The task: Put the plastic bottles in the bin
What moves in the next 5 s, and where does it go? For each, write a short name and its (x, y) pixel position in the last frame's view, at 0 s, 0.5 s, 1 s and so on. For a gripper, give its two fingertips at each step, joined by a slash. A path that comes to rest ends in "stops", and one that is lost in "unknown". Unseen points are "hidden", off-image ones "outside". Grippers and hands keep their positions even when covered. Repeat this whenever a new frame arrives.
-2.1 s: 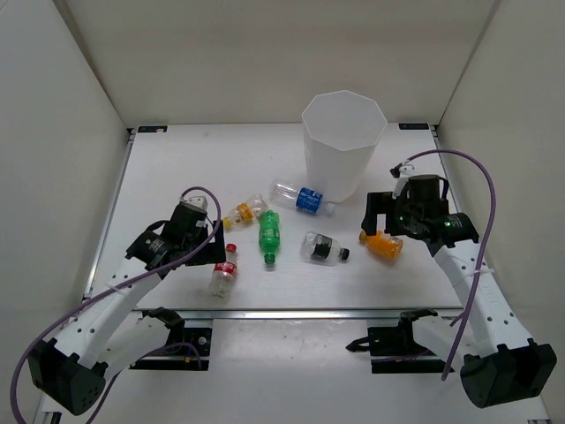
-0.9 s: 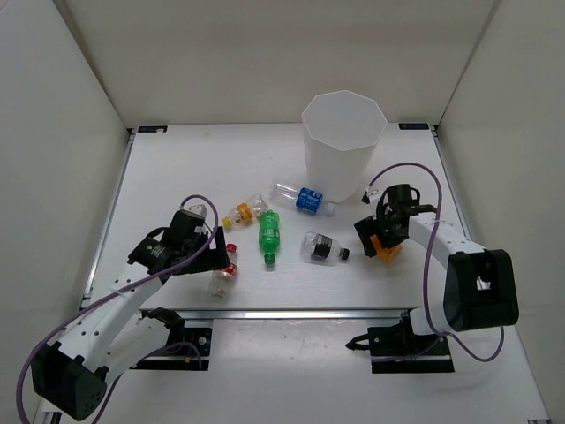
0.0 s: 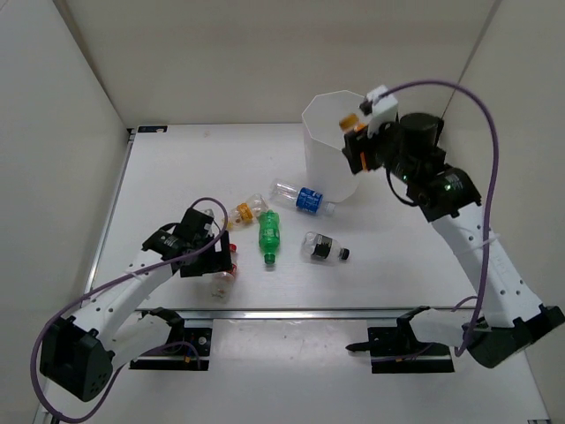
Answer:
clear bottle with red label: (224, 271) (224, 271) (224, 271) (252, 188) (296, 107) (342, 112) (350, 148) (346, 160) stops
clear bottle with black label: (325, 248) (325, 248) (325, 248) (325, 248) (325, 248) (325, 248) (325, 248) (325, 248) (321, 228) (317, 199) (338, 129)
robot's left gripper: (202, 272)/(232, 267) (206, 279)/(235, 275) (214, 277)/(234, 275) (212, 238)/(234, 238) (290, 109)/(315, 108) (330, 93)/(353, 90) (326, 106)/(359, 106) (214, 225)/(243, 221) (202, 271)/(228, 262) (204, 270)/(231, 261) (212, 259)/(238, 250)
robot's right gripper: (347, 149)/(367, 137) (340, 114)/(358, 107) (347, 115)/(378, 106) (395, 183)/(427, 184) (388, 220)/(420, 220) (385, 226)/(417, 226) (356, 237)/(384, 226) (323, 257)/(343, 238) (316, 259)/(333, 242) (311, 215)/(322, 204) (344, 108)/(360, 101)

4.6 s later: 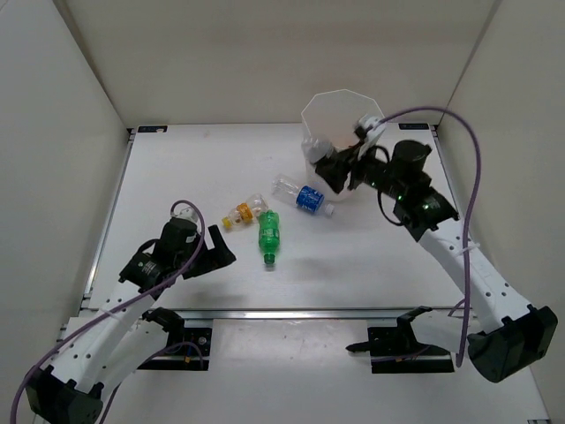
clear bottle with black label: (327, 160) (343, 116) hidden hidden hidden hidden hidden hidden hidden hidden hidden
green bottle: (269, 236) (269, 236) (269, 236) (269, 236) (271, 213) (273, 191) (323, 104) (344, 139) hidden hidden hidden
robot's left gripper: (207, 265)/(234, 256) (215, 256)/(241, 247) (235, 241)/(263, 238) (254, 235)/(282, 238) (258, 238)/(279, 239) (264, 203)/(287, 202) (317, 90)/(342, 85) (323, 91)/(355, 86) (270, 164)/(301, 165) (182, 239)/(209, 226) (186, 253)/(214, 240)
robot's right gripper: (320, 168)/(333, 157) (338, 123)/(354, 116) (346, 123)/(378, 112) (381, 193)/(413, 190) (375, 211)/(407, 207) (384, 221)/(416, 219) (384, 227)/(415, 227) (369, 234)/(398, 231) (339, 246)/(363, 231) (299, 223)/(315, 199) (292, 206)/(303, 183)

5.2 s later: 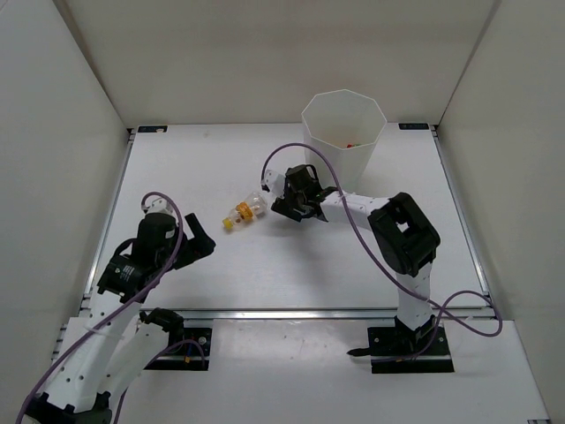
clear bottle with blue label: hidden hidden (304, 137) (347, 104) (331, 137) (331, 139) (331, 139) (331, 139) (331, 140) (330, 142) (328, 148)
clear bottle with yellow cap: (245, 211) (245, 211) (245, 211) (245, 211) (245, 211) (246, 211) (242, 194) (266, 134) (318, 92) (341, 126) (343, 137)
robot's left gripper: (185, 253)/(213, 241) (184, 253)/(213, 242) (189, 244)/(218, 235) (196, 233)/(225, 226) (216, 205)/(243, 207) (231, 205)/(255, 212) (242, 204)/(258, 207) (249, 116)/(269, 113) (321, 85)/(343, 77) (294, 92)/(325, 86) (159, 239)/(190, 226)
robot's right gripper: (294, 208)/(304, 187) (291, 207)/(299, 193) (294, 140)/(310, 125) (336, 105)/(353, 99) (350, 118)/(378, 109) (381, 164)/(412, 159) (391, 191)/(423, 191) (403, 218)/(435, 226) (399, 223)/(430, 231) (402, 220)/(434, 229) (398, 239)/(429, 250)

